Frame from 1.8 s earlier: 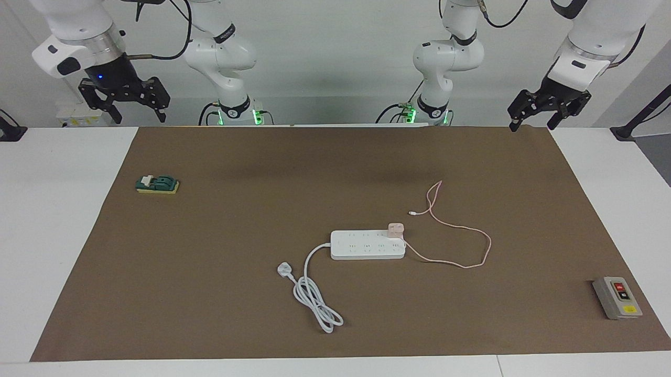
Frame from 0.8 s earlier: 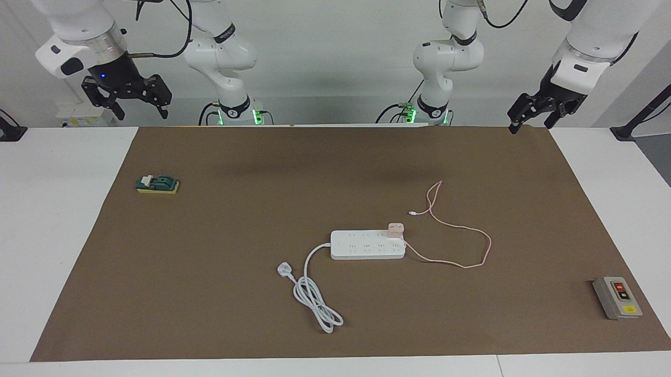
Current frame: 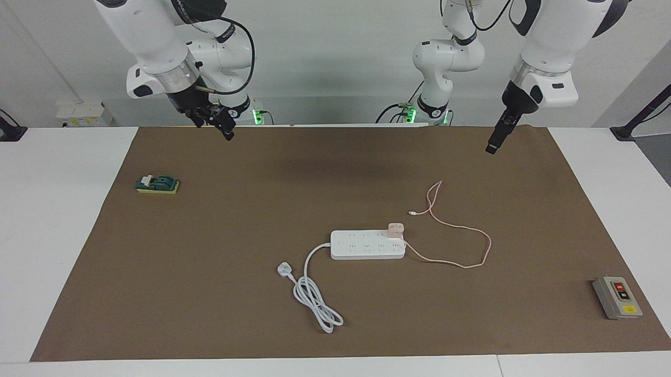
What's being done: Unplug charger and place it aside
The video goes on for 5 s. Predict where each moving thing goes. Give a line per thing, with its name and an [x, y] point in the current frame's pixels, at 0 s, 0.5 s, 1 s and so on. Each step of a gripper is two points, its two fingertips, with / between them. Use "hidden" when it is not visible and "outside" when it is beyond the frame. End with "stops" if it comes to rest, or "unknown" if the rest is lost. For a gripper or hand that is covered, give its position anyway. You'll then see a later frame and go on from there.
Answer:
robot's left gripper: [493, 151]/[506, 130] [454, 178]/[455, 152] [429, 212]/[425, 186] [425, 221]/[420, 196] [425, 232]/[419, 207] [417, 243]/[412, 218] [404, 244]/[399, 219] [409, 242]/[404, 216] [419, 243]/[413, 216] [405, 240]/[401, 214] [394, 239]/[389, 214]
robot's right gripper: [201, 125]/[229, 137] [249, 149]/[265, 170] [288, 179]/[292, 205] [317, 201]/[318, 227] [326, 213]/[327, 239] [327, 220]/[329, 245] [329, 224]/[332, 249] [337, 225]/[341, 251] [337, 229]/[341, 254] stops

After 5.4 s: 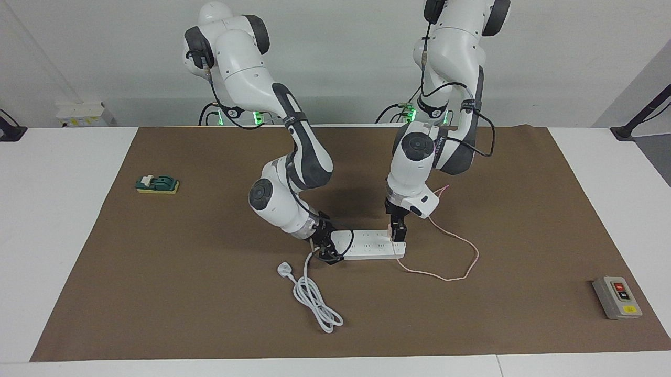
pink charger with cable: [395, 229] [395, 229] [395, 229] [395, 229] [395, 229] [396, 229] [399, 219] [423, 208] [452, 197] [503, 192] [501, 183]
robot's left gripper: [395, 240]/[390, 215] [396, 241]/[391, 217] [396, 241]/[392, 221] [396, 238]/[395, 230] [396, 238]/[395, 230] [396, 238]/[395, 229] [401, 226]/[400, 217] [417, 214]/[420, 206] [447, 202]/[455, 198] [496, 195]/[505, 193] [493, 185]/[501, 185]
robot's right gripper: [335, 234]/[341, 258] [335, 234]/[341, 258] [335, 234]/[340, 258] [335, 234]/[340, 258] [335, 234]/[340, 258] [335, 234]/[340, 258] [335, 234]/[340, 258] [335, 234]/[340, 259] [335, 233]/[340, 258] [335, 227]/[340, 253] [316, 215]/[322, 242]

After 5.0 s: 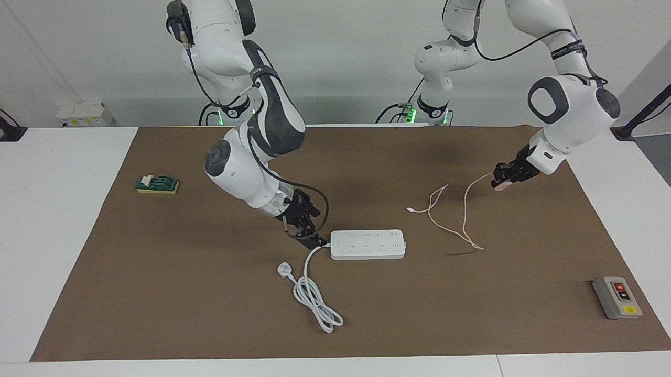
pink charger with cable: [502, 183] [477, 182] [466, 185] [467, 185] stops
robot's left gripper: [494, 185]/[502, 185] [470, 184]/[476, 185] [460, 187]/[467, 188] [457, 187]/[475, 190] [459, 186]/[480, 190] [483, 186]/[507, 190] [503, 177]/[528, 178] [507, 159]/[532, 155] [514, 140]/[543, 133] [532, 144]/[560, 134] [533, 144]/[565, 137]
robot's right gripper: [317, 216]/[323, 243] [292, 210]/[300, 235] [236, 203]/[257, 218] [166, 190]/[201, 191] [132, 143]/[172, 140] [126, 116]/[166, 113] [119, 117]/[159, 116] [120, 119]/[161, 119] [125, 120]/[165, 118] stops

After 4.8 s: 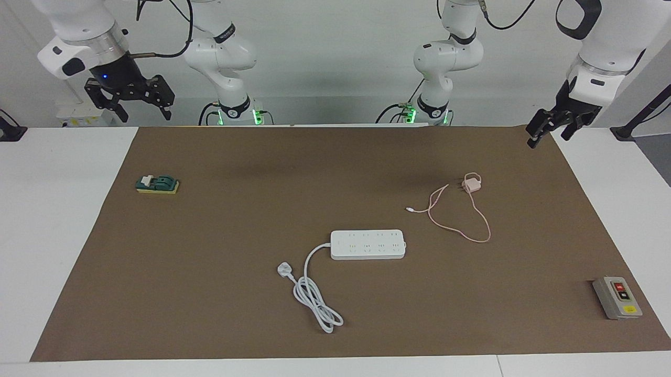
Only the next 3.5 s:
robot's left gripper: [533, 144]/[564, 137] [532, 141]/[563, 134] [519, 145]/[552, 140] [513, 142]/[547, 140] stops

